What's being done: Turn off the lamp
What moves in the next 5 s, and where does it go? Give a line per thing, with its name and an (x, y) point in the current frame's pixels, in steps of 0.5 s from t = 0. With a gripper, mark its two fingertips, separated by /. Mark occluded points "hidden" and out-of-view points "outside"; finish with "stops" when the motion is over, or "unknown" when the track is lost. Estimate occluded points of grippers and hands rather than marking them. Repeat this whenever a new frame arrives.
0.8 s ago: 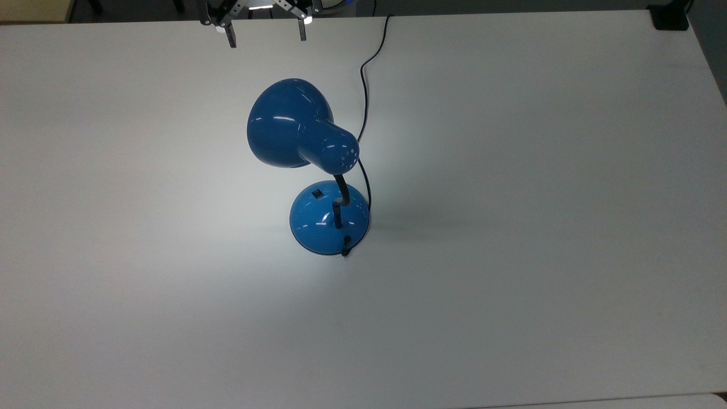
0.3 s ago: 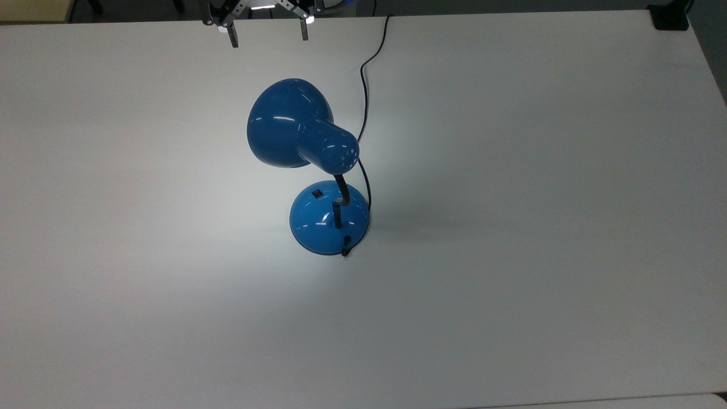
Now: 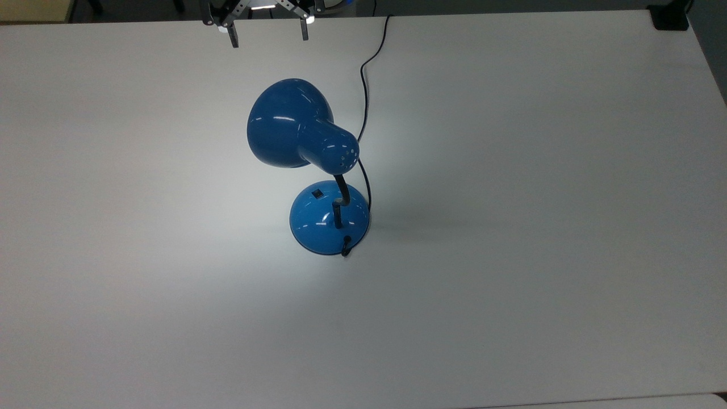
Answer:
robot gripper: (235, 47)/(306, 40) (230, 50)/(296, 30) (243, 72)/(287, 51) (271, 114)/(294, 103) (286, 161)/(294, 158) (302, 185)/(308, 184) (311, 193)/(317, 192) (314, 196)/(320, 194) (315, 197)/(320, 195) (310, 185)/(316, 184) (295, 148)/(306, 145)

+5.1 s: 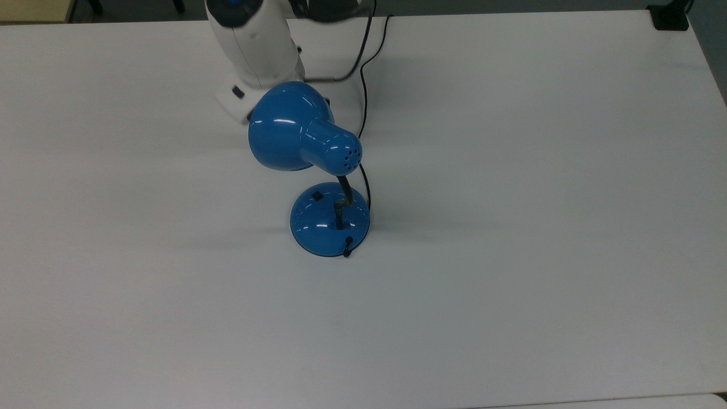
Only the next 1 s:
robot gripper: (291, 139)/(303, 134) (276, 57)/(309, 55) (254, 39)/(312, 37)

